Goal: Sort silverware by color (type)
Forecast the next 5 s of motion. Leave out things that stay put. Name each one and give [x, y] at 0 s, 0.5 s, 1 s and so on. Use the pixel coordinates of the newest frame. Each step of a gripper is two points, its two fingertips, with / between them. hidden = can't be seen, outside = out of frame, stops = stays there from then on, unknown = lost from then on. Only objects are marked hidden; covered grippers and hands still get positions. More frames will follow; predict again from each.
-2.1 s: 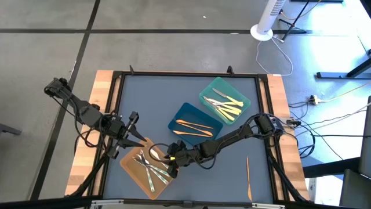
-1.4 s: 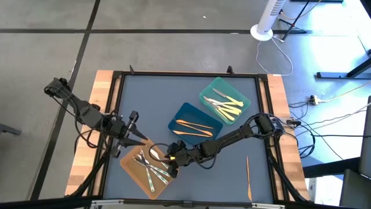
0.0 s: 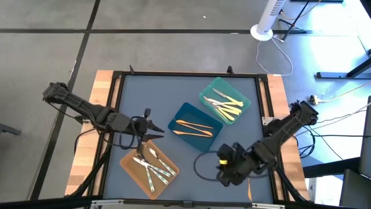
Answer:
robot's left gripper: [164, 132]/[164, 136] [166, 126]/[166, 130] [166, 129]/[165, 133] [166, 128]/[166, 131] [166, 128]/[166, 131] [166, 128]/[165, 131] [166, 128]/[165, 131] [166, 128]/[165, 131] [162, 124]/[161, 128] [145, 113]/[144, 117] [140, 111]/[139, 115]
robot's right gripper: [216, 167]/[218, 163] [240, 169]/[242, 165] [252, 175]/[249, 170] [250, 170]/[247, 167] [250, 172]/[247, 169] [250, 174]/[247, 172] [250, 173]/[247, 171] [250, 173]/[248, 172] [249, 173]/[248, 172] stops

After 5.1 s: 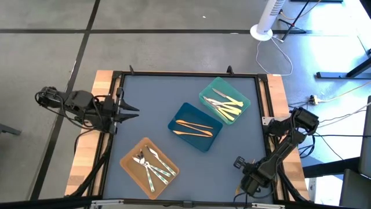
copper knife: [244, 179] [236, 179] hidden hidden hidden hidden [194, 130] stops
robot's left gripper: [140, 111]/[139, 115] [148, 118]/[147, 122] [148, 116]/[148, 120] stops
robot's right gripper: [246, 171]/[245, 171] [240, 173]/[240, 173] [230, 172]/[230, 171] [219, 163]/[219, 163] [208, 155]/[207, 155] [200, 139]/[200, 139] [195, 128]/[195, 128] [197, 123]/[197, 123] [198, 124]/[198, 124] [202, 127]/[202, 127] [201, 127]/[201, 127]

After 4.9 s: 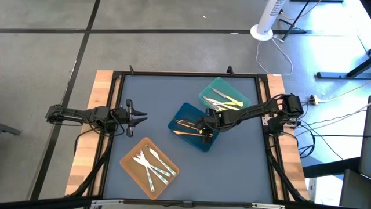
robot's right gripper: [201, 127]/[201, 127] [201, 128]/[201, 127] [201, 129]/[201, 125] [201, 128]/[201, 125] [196, 125]/[196, 125] [199, 120]/[199, 120] [218, 116]/[218, 116] [229, 118]/[229, 118] [240, 115]/[240, 115] [245, 115]/[245, 115] [236, 119]/[236, 119]

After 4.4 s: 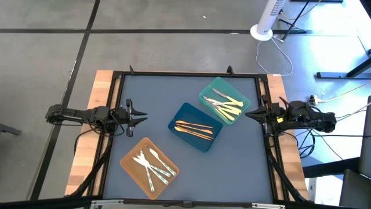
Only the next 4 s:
robot's right gripper: [245, 114]/[245, 114] [239, 118]/[239, 118] [233, 121]/[233, 121] stops

